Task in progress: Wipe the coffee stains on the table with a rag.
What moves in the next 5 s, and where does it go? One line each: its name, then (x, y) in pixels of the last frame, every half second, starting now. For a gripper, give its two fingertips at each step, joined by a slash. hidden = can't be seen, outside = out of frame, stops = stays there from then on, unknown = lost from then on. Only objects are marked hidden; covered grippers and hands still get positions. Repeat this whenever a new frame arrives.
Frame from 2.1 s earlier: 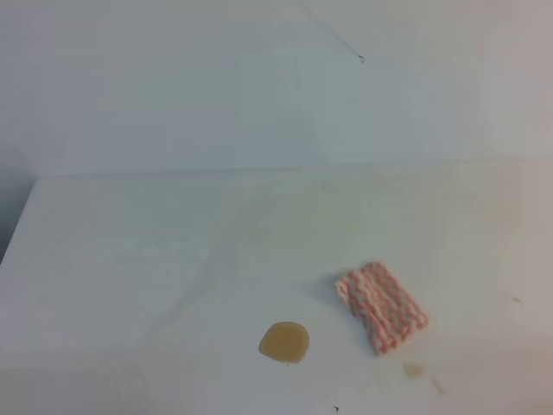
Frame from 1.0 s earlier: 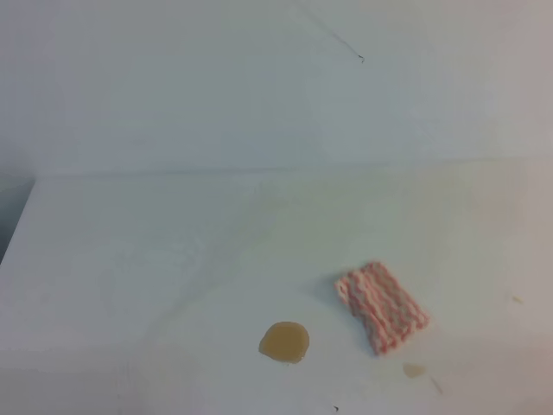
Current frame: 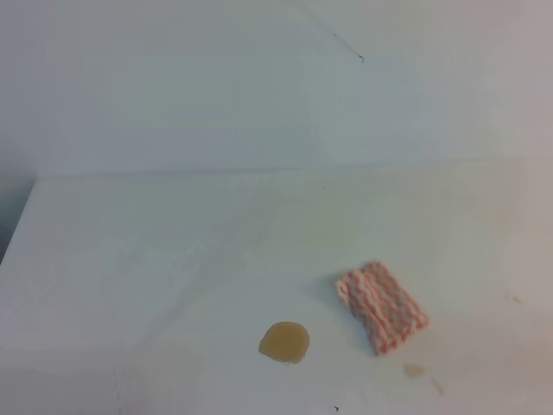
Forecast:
pink and white striped rag: (382, 307) (382, 307) (382, 307) (382, 307) (382, 307) (382, 307) (382, 307) (383, 308) (368, 303) (344, 294) (286, 325)
robot's right gripper: outside outside outside outside (460, 243)/(460, 243) (388, 244)/(403, 238) (339, 303)/(382, 271) (342, 321)/(382, 290) (361, 317)/(371, 308) (337, 291)/(340, 289) (242, 313)/(245, 310)

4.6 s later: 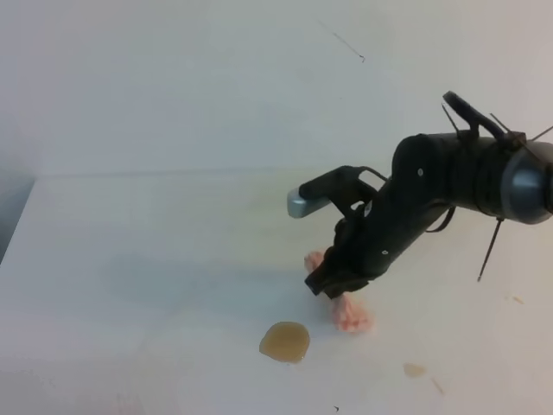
pink and white striped rag: (339, 292) (273, 333) (270, 352) (267, 324) (270, 311) (296, 322) (342, 304) (418, 269) (417, 254) (410, 261) (403, 268)
robot's right gripper: (319, 286)/(322, 284) (235, 325)/(238, 322) (264, 353)/(267, 349) (278, 327)/(281, 324) (261, 287)/(264, 283) (282, 332)/(285, 328) (338, 297)/(341, 295) (403, 260)/(407, 258) (405, 242)/(424, 234) (374, 241)/(429, 223) (381, 185)/(404, 178)

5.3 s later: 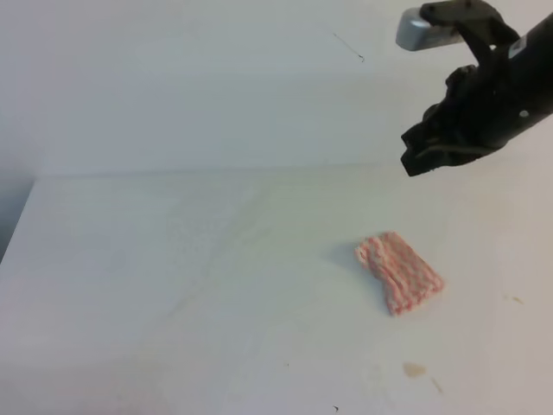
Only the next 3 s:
robot's right gripper: (419, 164)/(421, 163) (544, 207)/(544, 207) outside outside outside outside outside

